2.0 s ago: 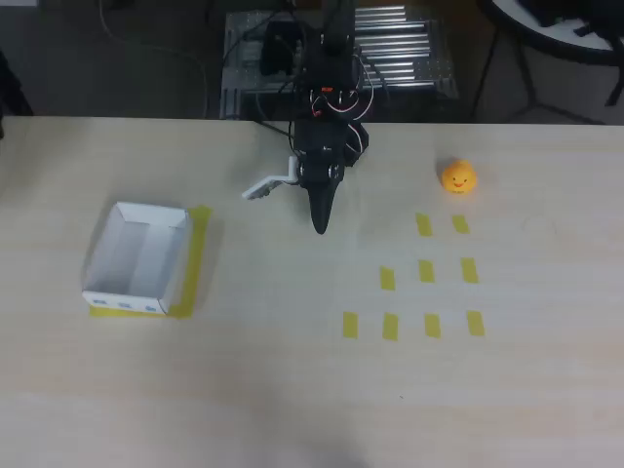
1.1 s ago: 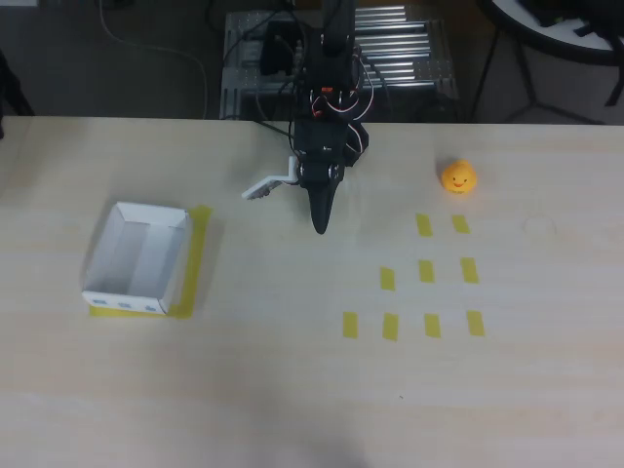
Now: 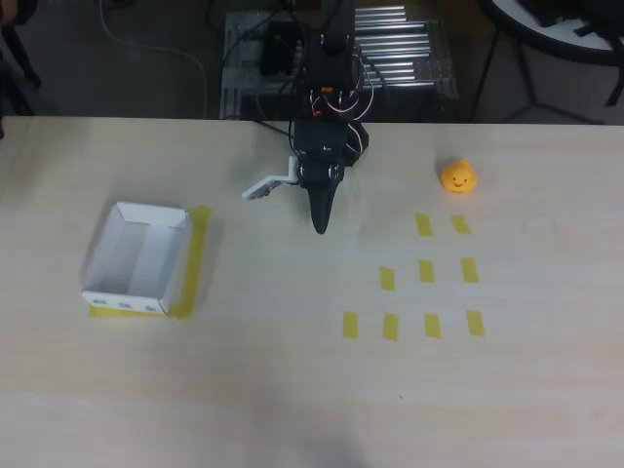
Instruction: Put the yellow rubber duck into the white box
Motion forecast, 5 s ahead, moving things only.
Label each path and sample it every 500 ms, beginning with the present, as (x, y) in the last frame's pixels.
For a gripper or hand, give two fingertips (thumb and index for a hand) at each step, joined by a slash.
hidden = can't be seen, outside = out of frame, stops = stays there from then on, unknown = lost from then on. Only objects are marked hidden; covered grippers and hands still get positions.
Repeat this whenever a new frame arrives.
human hand: outside outside outside outside outside (7, 133)/(26, 111) (23, 132)/(54, 115) (35, 139)/(69, 128) (42, 152)/(75, 140) (43, 156)/(75, 143) outside
gripper: (321, 235)/(321, 235) (324, 237)/(324, 237) (317, 227)/(317, 227) (354, 214)/(354, 214) (425, 173)/(447, 178) (434, 153)/(502, 163) (439, 147)/(504, 156) (430, 151)/(489, 161) (427, 162)/(482, 174) (426, 168)/(480, 183) (440, 180)/(454, 184)

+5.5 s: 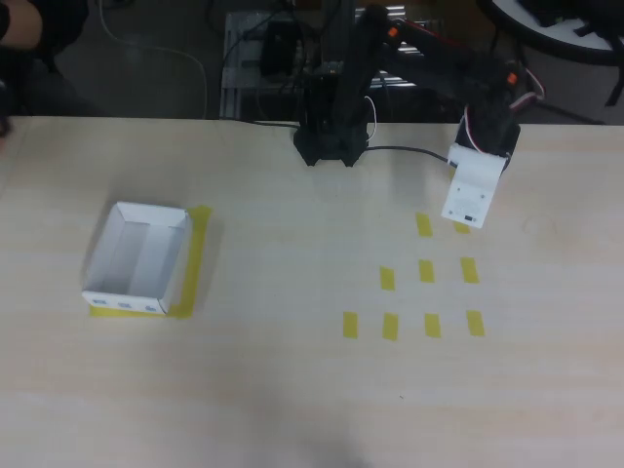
yellow rubber duck: hidden hidden hidden (164, 176) (160, 197) (156, 218) (150, 237) (141, 251) (138, 259) stops
gripper: (468, 182)/(478, 185) (400, 185)/(406, 187) (196, 100)/(192, 92) (158, 173)/(151, 170) (138, 207)/(129, 206) (147, 223)/(138, 223) (145, 225)/(136, 226) (138, 227)/(113, 228) (144, 228)/(143, 228) (271, 152)/(271, 151) (319, 215)/(319, 215)

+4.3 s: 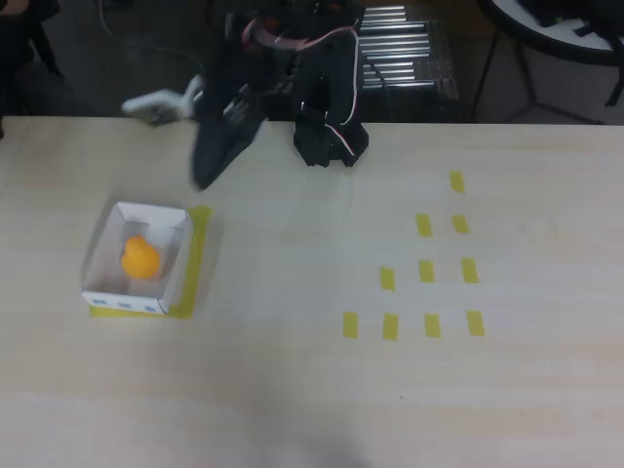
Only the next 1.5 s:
gripper: (200, 188)/(200, 188) (311, 189)/(311, 189) (323, 227)/(323, 227) (324, 226)/(324, 226)

